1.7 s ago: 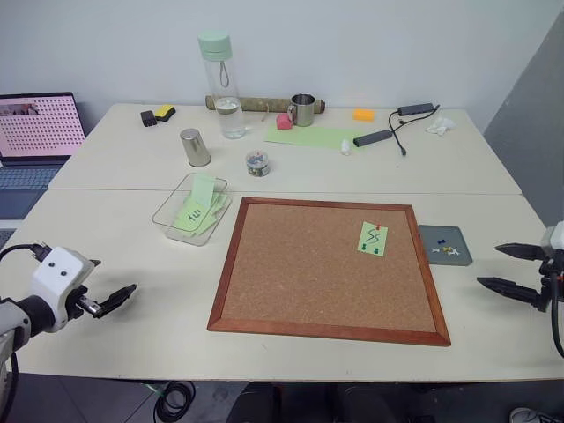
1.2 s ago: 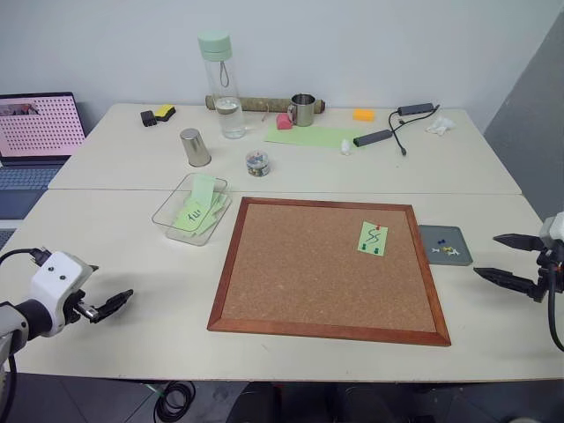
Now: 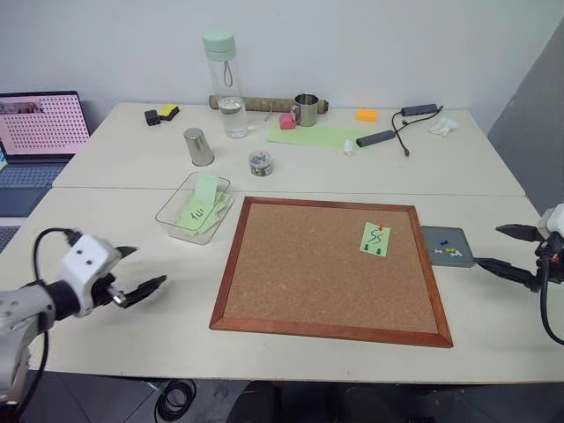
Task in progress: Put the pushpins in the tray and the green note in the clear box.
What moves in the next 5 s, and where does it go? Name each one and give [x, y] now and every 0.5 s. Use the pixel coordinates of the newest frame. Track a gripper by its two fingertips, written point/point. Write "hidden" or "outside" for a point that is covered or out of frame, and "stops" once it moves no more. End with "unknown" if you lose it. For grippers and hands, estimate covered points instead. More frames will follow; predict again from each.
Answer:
red pushpin: [378, 227] [378, 227] [378, 227] [378, 227] [378, 227] [377, 224] [384, 215] [415, 220] hidden hidden hidden
left gripper: [167, 277]/[137, 249] [256, 265]/[242, 246] [315, 256]/[311, 248] [323, 254]/[321, 252] stops
right gripper: [473, 258]/[495, 228] [439, 253]/[457, 218] [401, 243]/[419, 210] [375, 233]/[396, 207] [372, 229]/[384, 216] [374, 224]/[376, 221] [381, 215]/[383, 212] [412, 219]/[414, 216] [424, 233]/[439, 223] [392, 248]/[410, 229] [375, 250]/[389, 232]

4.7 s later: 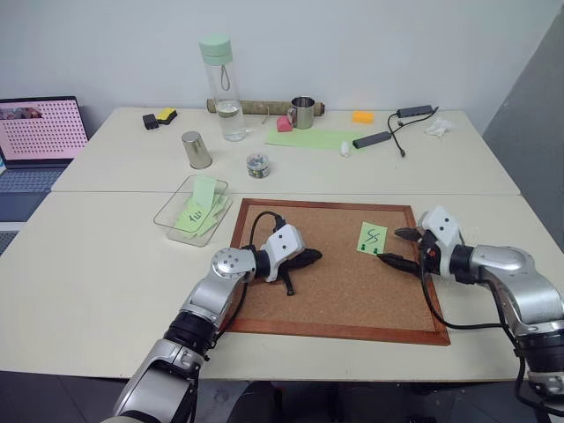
green pushpin: [376, 251] [376, 245] [375, 240] [393, 233] [425, 233] hidden hidden hidden [440, 239] hidden hidden
green pushpin: [364, 247] [364, 247] [364, 247] [364, 247] [364, 247] [364, 247] [364, 247] [364, 247] [364, 247] [367, 231] [362, 230]
green note with scribble: [372, 239] [371, 238] [371, 238] [370, 238] [370, 238] [370, 238] [370, 238] [370, 238] [370, 238] [375, 223] [368, 217]
left gripper: [322, 255]/[320, 253] [322, 255]/[320, 253] [322, 255]/[320, 253] [322, 255]/[320, 253] [322, 255]/[320, 253] [322, 255]/[320, 253] [323, 255]/[322, 253] [323, 255]/[321, 253] [323, 255]/[321, 253] [324, 245]/[321, 240] [331, 212]/[330, 209]
right gripper: [376, 255]/[394, 232] [375, 247]/[386, 232] [374, 240]/[379, 232] [390, 232]/[392, 229] [422, 232]/[429, 228] [412, 241]/[430, 228] [365, 248]/[381, 227] [363, 248]/[371, 236] [360, 247]/[362, 244] [365, 232]/[367, 228] [360, 231]/[360, 226]

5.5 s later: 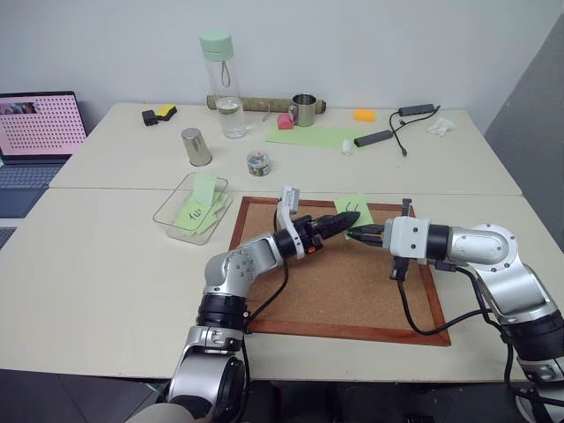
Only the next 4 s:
green pushpin: [350, 233] [348, 232] [349, 227] [384, 212] [445, 235] [444, 238] [449, 238] hidden [448, 239]
green note with scribble: [354, 216] [353, 216] [348, 218] [336, 219] [328, 207] [297, 182] [204, 173] [195, 203] [198, 211]
left gripper: [360, 215]/[359, 212] [352, 208]/[351, 205] [349, 212]/[347, 209] [337, 211]/[336, 209] [330, 198]/[328, 195] [299, 175]/[298, 171] [206, 167]/[205, 164] [204, 164]/[184, 160] [146, 220]/[116, 196]
right gripper: [347, 234]/[348, 230] [345, 234]/[345, 229] [347, 229]/[347, 224] [381, 213]/[381, 208] [440, 235]/[446, 229] [416, 236]/[438, 216] [357, 229]/[367, 192] [349, 237]/[355, 197] [407, 251]/[419, 215]

